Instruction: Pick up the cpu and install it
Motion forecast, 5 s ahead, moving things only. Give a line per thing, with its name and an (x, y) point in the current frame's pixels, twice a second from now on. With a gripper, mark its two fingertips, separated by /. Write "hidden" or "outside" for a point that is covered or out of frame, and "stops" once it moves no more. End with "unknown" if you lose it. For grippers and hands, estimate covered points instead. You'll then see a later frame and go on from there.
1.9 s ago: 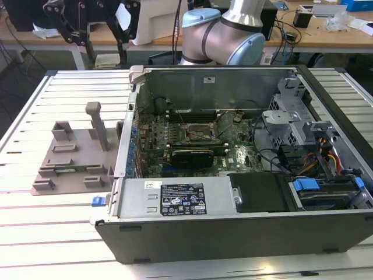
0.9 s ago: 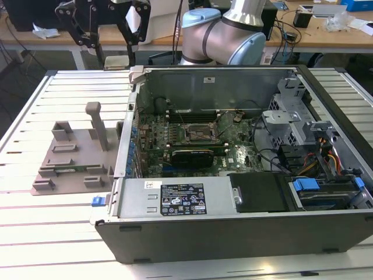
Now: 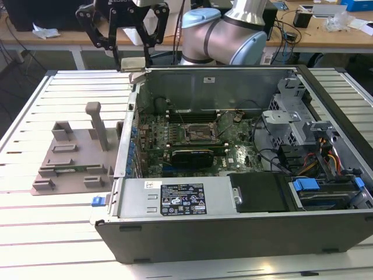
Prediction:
square silver CPU: (133, 64) (145, 66) (156, 68) (166, 72) (175, 77) (180, 80) (184, 83) (188, 87) (193, 90) (195, 94) (197, 99)
gripper: (146, 67)/(122, 69) (159, 68)/(135, 70) (168, 70)/(144, 71) (180, 76)/(157, 77) (186, 79)/(164, 81) (191, 82)/(169, 84) (196, 86)/(175, 87) (200, 89)/(180, 91) (203, 93)/(182, 94) (205, 97)/(185, 98) (207, 101)/(187, 102)

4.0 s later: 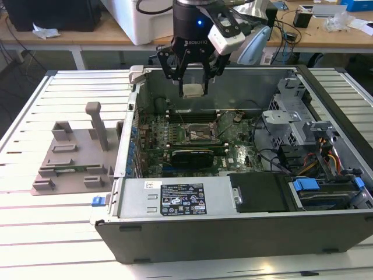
square silver CPU: (193, 90) (195, 94) (197, 99) (199, 103) (201, 105) (203, 107) (204, 109) (204, 111) (204, 113) (204, 114) (203, 116)
gripper: (203, 93)/(182, 94) (205, 97)/(185, 98) (207, 101)/(187, 102) (208, 104)/(189, 106) (211, 106)/(193, 108) (212, 108)/(194, 110) (212, 110)/(194, 111) (212, 112)/(194, 113) (212, 114)/(194, 115) (212, 116)/(194, 117) (212, 117)/(194, 118)

